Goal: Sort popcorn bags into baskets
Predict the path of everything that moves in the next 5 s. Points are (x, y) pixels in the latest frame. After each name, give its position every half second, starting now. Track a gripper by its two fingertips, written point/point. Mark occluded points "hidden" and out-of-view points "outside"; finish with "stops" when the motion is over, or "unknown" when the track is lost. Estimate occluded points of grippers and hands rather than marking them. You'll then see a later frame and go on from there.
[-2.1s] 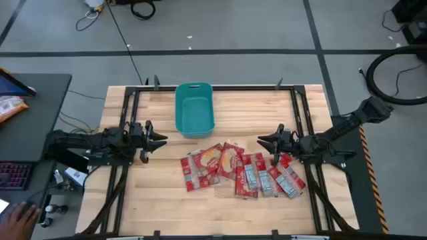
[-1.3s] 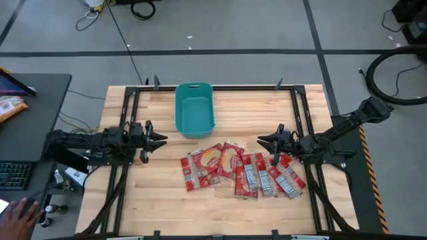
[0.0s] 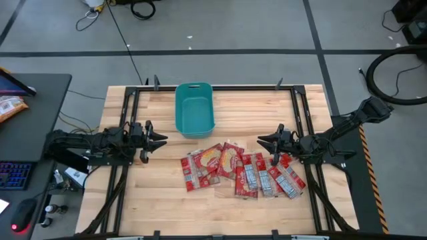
red popcorn bag: (209, 159) (209, 159) (209, 159) (209, 159) (209, 159) (209, 158) (209, 157) (209, 156) (205, 155) (198, 135) (194, 109)
robot's left gripper: (167, 138)/(167, 142) (166, 135)/(165, 139) (170, 150)/(168, 153) (180, 170)/(179, 174) (192, 169)/(191, 176) (198, 164)/(195, 170) (198, 159)/(196, 163) (196, 160)/(196, 160) (199, 150)/(199, 150) (197, 127)/(197, 127) (184, 94)/(184, 94)

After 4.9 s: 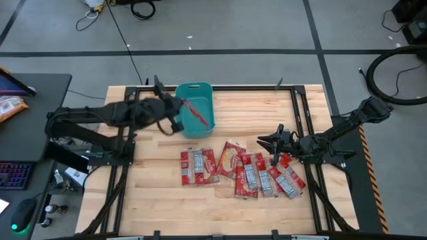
red popcorn bag: (195, 113) (189, 93) (192, 94) (191, 109) (200, 116) stops
robot's left gripper: (186, 100)/(186, 100) (179, 82)/(179, 82) (181, 83)/(181, 84) (180, 101)/(183, 104) (192, 124)/(192, 130) (194, 157)/(190, 163) (185, 173)/(180, 177) (184, 172)/(179, 175) (186, 168)/(182, 171) (184, 170)/(184, 171) (189, 158)/(189, 158)

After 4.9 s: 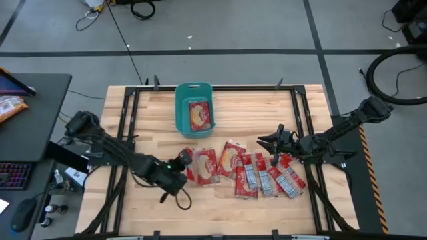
red popcorn bag: (190, 165) (192, 143) (194, 122) (196, 100) (196, 105) (195, 111) stops
robot's left gripper: (189, 163)/(189, 163) (191, 131)/(191, 131) (194, 105)/(194, 105) (196, 95)/(196, 95) (190, 100)/(188, 102) (194, 103)/(193, 107) (199, 122)/(198, 126) (198, 152)/(196, 156) (207, 166)/(205, 170) (216, 165)/(213, 167) (222, 160)/(219, 161)

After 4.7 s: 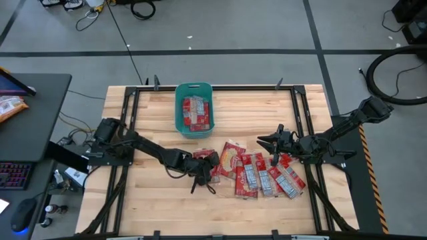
red popcorn bag: (231, 160) (230, 161) (228, 163) (225, 159) (214, 136) (204, 116) (197, 105) (192, 109) (193, 117) stops
robot's left gripper: (217, 163)/(214, 165) (224, 158)/(221, 159) (222, 164)/(222, 164) (221, 163)/(221, 163) (211, 141)/(211, 141) (193, 114)/(193, 115) (190, 103)/(190, 103) (185, 106)/(184, 108) (189, 114)/(187, 117) (196, 140)/(194, 143) (198, 159)/(194, 162)

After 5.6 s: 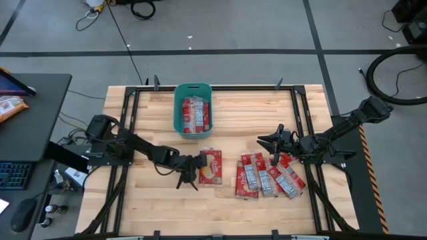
red popcorn bag: (210, 167) (210, 167) (206, 150) (200, 129) (195, 109) stops
robot's left gripper: (205, 164)/(200, 166) (201, 167)/(200, 167) (204, 158)/(204, 158) (200, 121)/(200, 121) (190, 102)/(190, 102) (188, 96)/(186, 100) (205, 129)/(203, 134) (215, 156)/(212, 161) (231, 171)/(228, 174) (236, 176)/(233, 179) (240, 176)/(237, 177)

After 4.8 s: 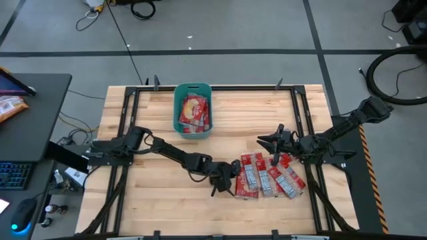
robot's left gripper: (239, 175)/(235, 177) (239, 176)/(236, 177) (235, 176)/(235, 177) (232, 182)/(229, 183) (208, 181)/(208, 181) (196, 166)/(195, 166) (186, 165)/(186, 166) stops
robot's right gripper: (257, 140)/(257, 137) (257, 140)/(257, 137) (257, 140)/(257, 137) (257, 140)/(257, 137) (257, 140)/(257, 137) (257, 140)/(258, 137) (261, 129)/(261, 126) (246, 134)/(247, 131) (245, 141)/(247, 139) (275, 143)/(278, 140) (278, 143)/(282, 140)

